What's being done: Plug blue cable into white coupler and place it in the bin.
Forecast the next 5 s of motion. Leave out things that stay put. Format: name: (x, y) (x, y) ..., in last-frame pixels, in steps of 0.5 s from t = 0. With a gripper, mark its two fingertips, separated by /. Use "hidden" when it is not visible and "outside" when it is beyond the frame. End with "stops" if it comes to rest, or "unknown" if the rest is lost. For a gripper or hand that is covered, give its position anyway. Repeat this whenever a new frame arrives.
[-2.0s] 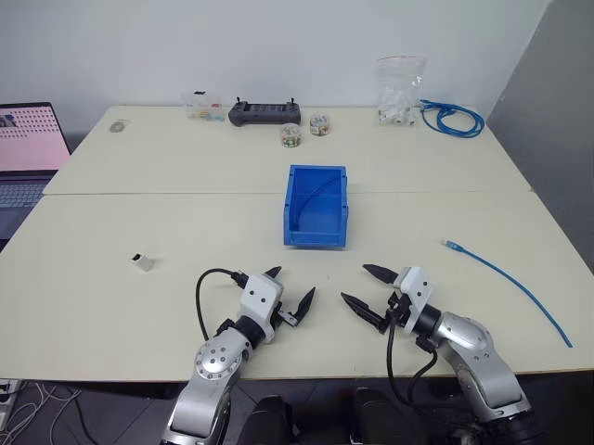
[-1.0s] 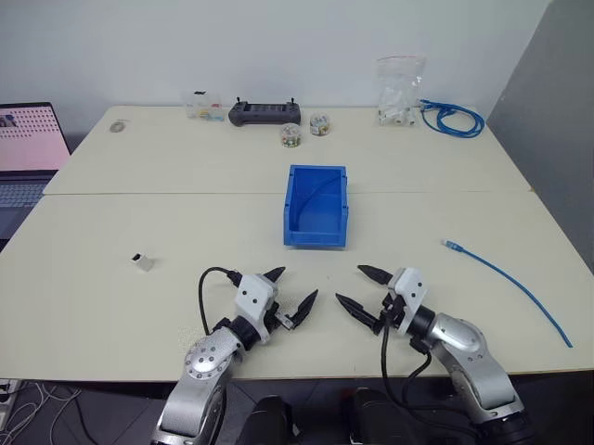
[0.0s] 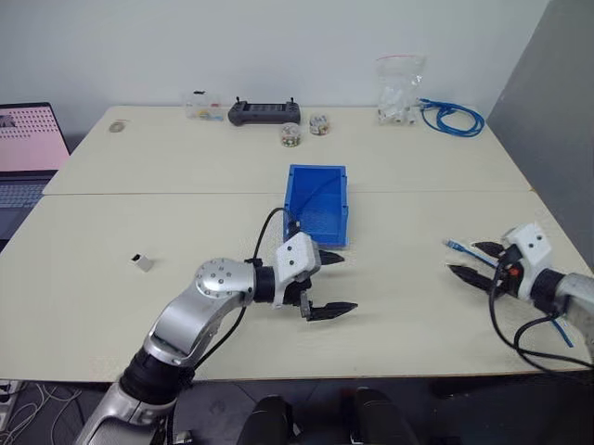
short blue ethernet cable: (515, 282) (515, 282) (510, 285) (472, 292) (402, 296) (360, 299) (360, 299) (360, 299) (392, 276) (430, 209) (439, 188)
left gripper: (345, 259)/(358, 305) (361, 260)/(368, 308) (354, 264)/(361, 312) (312, 273)/(320, 318) (276, 280)/(285, 323) (272, 275)/(282, 317) (289, 273)/(292, 310) (289, 294)/(289, 300) (314, 285)/(315, 292) (331, 262)/(333, 268) (336, 255)/(339, 260)
right gripper: (471, 244)/(447, 265) (487, 248)/(467, 265) (479, 257)/(471, 265) (435, 270)/(434, 276) (362, 279)/(362, 291) (317, 267)/(319, 296) (349, 298)/(347, 331) (354, 286)/(349, 320) (354, 297)/(350, 333) (357, 268)/(350, 293) (345, 238)/(338, 256)

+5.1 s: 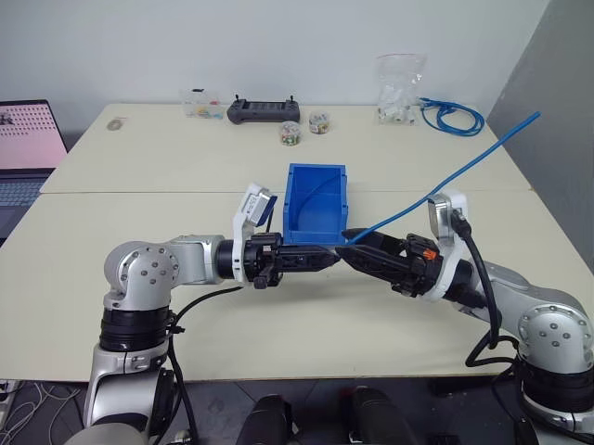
short blue ethernet cable: (439, 186) (440, 185) (442, 184) (444, 183) (444, 180) (438, 179) (435, 181) (434, 182) (427, 188) (416, 199) (406, 210)
white coupler: hidden hidden hidden hidden hidden (151, 255) hidden hidden hidden hidden (316, 310)
left gripper: (337, 254)/(340, 260) (327, 251)/(331, 259) (316, 247)/(320, 259) (304, 243)/(308, 259) (192, 266)/(228, 264) (139, 264)/(184, 259) (131, 257)/(169, 246) (141, 258)/(158, 250) (183, 269)/(194, 267) (250, 286)/(258, 294) (317, 302)/(321, 321)
right gripper: (342, 233)/(335, 249) (341, 235)/(337, 246) (345, 234)/(342, 242) (350, 233)/(347, 238) (353, 232)/(350, 238) (350, 231)/(346, 236) (349, 233)/(345, 239) (350, 234)/(346, 240) (345, 242)/(342, 248) (338, 256)/(335, 262) (330, 269)/(328, 276)

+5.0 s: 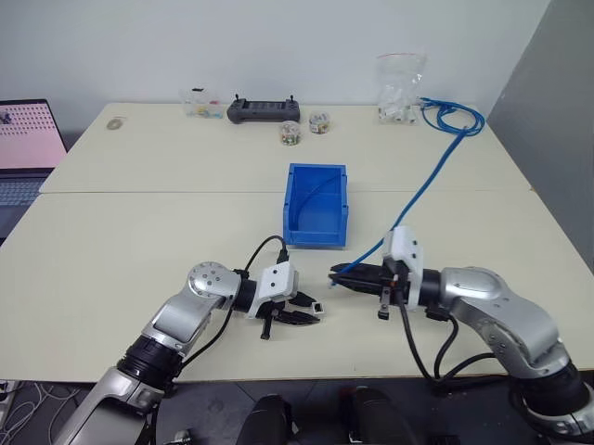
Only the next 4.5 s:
short blue ethernet cable: (406, 210) (377, 232) (366, 247) (359, 251) (352, 250) (354, 233) (381, 144) (336, 169) (292, 195) (275, 205)
white coupler: (316, 310) (318, 311) (318, 313) (318, 313) (317, 314) (319, 304) (321, 247) (325, 235) (330, 223) (331, 218)
left gripper: (317, 302)/(321, 321) (318, 304)/(321, 322) (318, 304)/(321, 323) (318, 304)/(321, 323) (317, 304)/(321, 323) (308, 294)/(314, 315) (263, 233)/(285, 268) (261, 220)/(285, 253) (260, 208)/(286, 239) (238, 193)/(271, 219)
right gripper: (330, 269)/(328, 276) (319, 284)/(319, 292) (316, 295)/(318, 304) (313, 298)/(315, 307) (314, 299)/(315, 308) (315, 290)/(316, 299) (322, 222)/(321, 230) (325, 176)/(316, 196) (327, 131)/(311, 161) (344, 142)/(328, 175)

